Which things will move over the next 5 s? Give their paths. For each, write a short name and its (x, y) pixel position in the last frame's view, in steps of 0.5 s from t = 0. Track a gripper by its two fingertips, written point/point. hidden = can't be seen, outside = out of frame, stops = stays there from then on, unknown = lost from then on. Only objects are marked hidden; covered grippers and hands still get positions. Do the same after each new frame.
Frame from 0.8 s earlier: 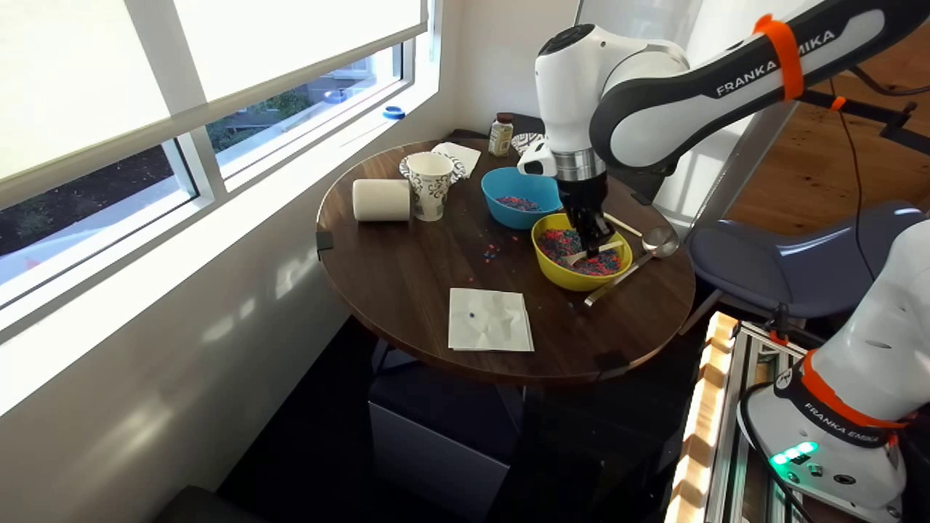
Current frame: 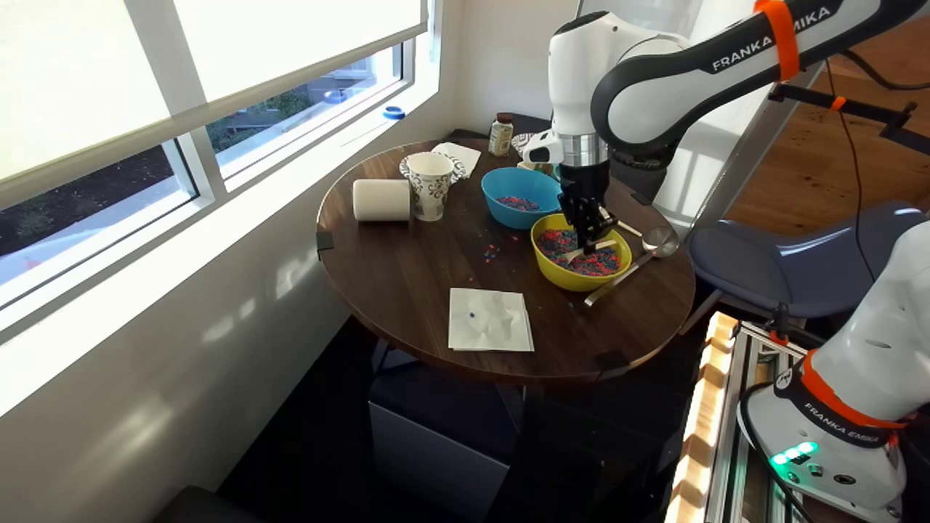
light wooden spoon: (581, 253) (583, 240) (584, 228) (586, 202) (584, 179) (576, 171) (565, 173) (553, 174) (545, 174) (542, 161) (549, 157)
spoonful of colorful beads: (561, 259) (562, 247) (564, 235) (565, 206) (562, 179) (553, 170) (543, 171) (531, 175) (521, 179) (520, 176) (516, 202)
gripper: (585, 248)/(589, 251) (587, 234)/(592, 238) (592, 224)/(596, 227) (597, 201)/(601, 204) (595, 176)/(598, 179) (587, 165)/(589, 168) (576, 169)/(577, 172) (564, 173)/(565, 177) (550, 170)/(552, 175) (550, 153)/(553, 158) (563, 143)/(566, 149)

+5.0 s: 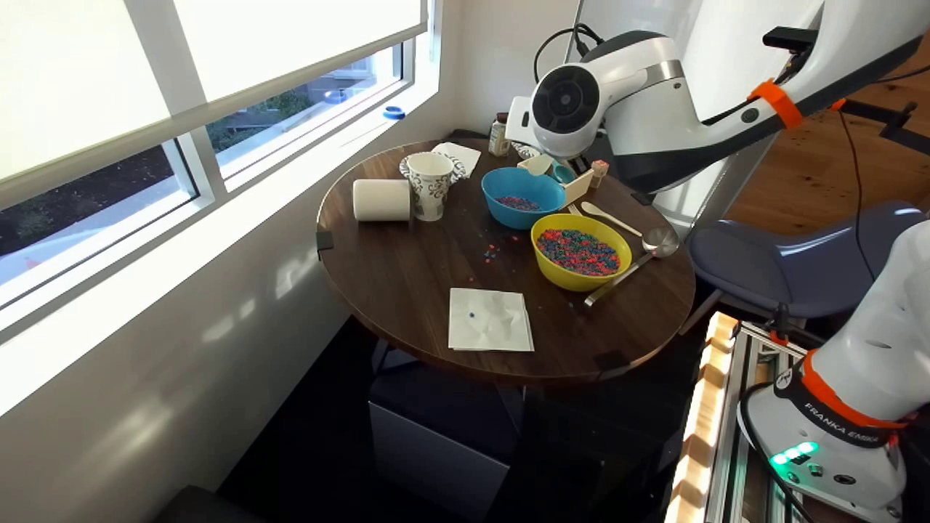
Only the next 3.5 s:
light wooden spoon: (549, 157) (576, 179) (604, 200) (610, 218) (602, 233) (595, 244) stops
gripper: (563, 143)/(566, 149) (582, 161)/(585, 166) (612, 193)/(616, 198) (630, 209)/(634, 214) (620, 230)/(623, 235) (602, 236)/(605, 241) (590, 222)/(602, 243) (597, 149)/(606, 183)

